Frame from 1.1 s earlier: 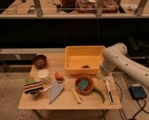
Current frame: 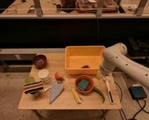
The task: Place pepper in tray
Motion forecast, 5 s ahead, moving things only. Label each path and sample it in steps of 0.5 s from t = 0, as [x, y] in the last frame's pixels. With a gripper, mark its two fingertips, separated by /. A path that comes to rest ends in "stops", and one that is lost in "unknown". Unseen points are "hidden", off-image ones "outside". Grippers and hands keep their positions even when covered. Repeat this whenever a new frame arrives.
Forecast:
robot's right gripper: [105, 73]/[97, 79] [105, 73]/[97, 79] [105, 73]/[97, 79] [105, 74]/[97, 80] [105, 79]/[99, 87] [105, 79]/[97, 87] [102, 76]/[92, 87] [102, 76]/[92, 87] [103, 82]/[94, 92] [103, 85]/[95, 97] [103, 87]/[96, 99]

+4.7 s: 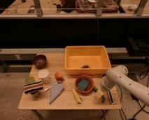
green chili pepper: [100, 94] [100, 94] [99, 96] [98, 97] [99, 96] [104, 86] [103, 75] [103, 63] [102, 59] [102, 59] [100, 61]
robot's right gripper: [103, 86]/[96, 98] [102, 88]/[96, 100] [101, 91]/[96, 101] [99, 95]/[97, 98] [100, 94]/[99, 96] [105, 87]/[104, 89] [106, 75]/[105, 76] [104, 64]/[103, 65] [104, 59]/[102, 61] [106, 58]/[99, 64] [106, 56]/[97, 65]

